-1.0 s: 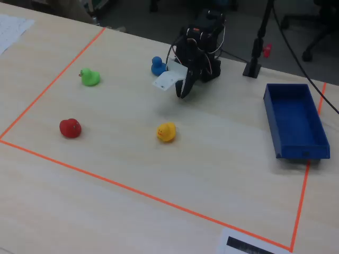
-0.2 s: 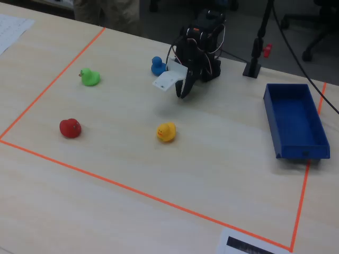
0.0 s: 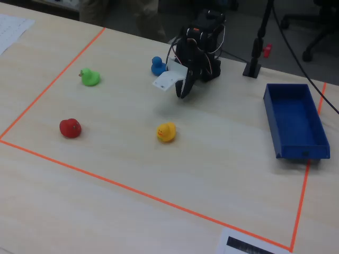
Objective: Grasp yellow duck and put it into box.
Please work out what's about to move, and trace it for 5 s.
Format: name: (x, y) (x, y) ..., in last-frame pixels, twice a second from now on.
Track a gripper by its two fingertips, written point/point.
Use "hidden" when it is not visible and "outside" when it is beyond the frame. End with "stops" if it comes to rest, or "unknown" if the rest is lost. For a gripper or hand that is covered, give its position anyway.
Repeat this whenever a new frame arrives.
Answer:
yellow rubber duck: (166, 132) (166, 132) (166, 132) (166, 132) (166, 132) (166, 132) (166, 132) (166, 132) (166, 132) (170, 113) (199, 82)
gripper: (180, 98)/(180, 98) (180, 98)/(180, 98) (180, 98)/(180, 98) (180, 98)/(180, 98) (180, 99)/(183, 101) (170, 98)/(186, 107) (159, 119)/(175, 131) (154, 123)/(170, 135) (155, 130)/(169, 141) (150, 125)/(152, 127) (201, 75)/(204, 76)

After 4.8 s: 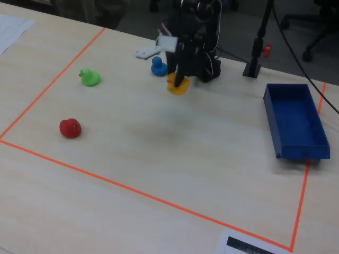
yellow rubber duck: (179, 84) (229, 79) (250, 85) (262, 89) hidden hidden (282, 108) (282, 108) (282, 109) (284, 110) (288, 114)
gripper: (168, 88)/(170, 89) (223, 82)/(226, 83) (243, 88)/(247, 90) (264, 83)/(269, 84) (282, 87)/(286, 87) (285, 95)/(289, 96) (286, 97)/(312, 100) (248, 90)/(252, 90) (176, 98)/(176, 98) (183, 104)/(183, 104) (183, 99)/(183, 99)

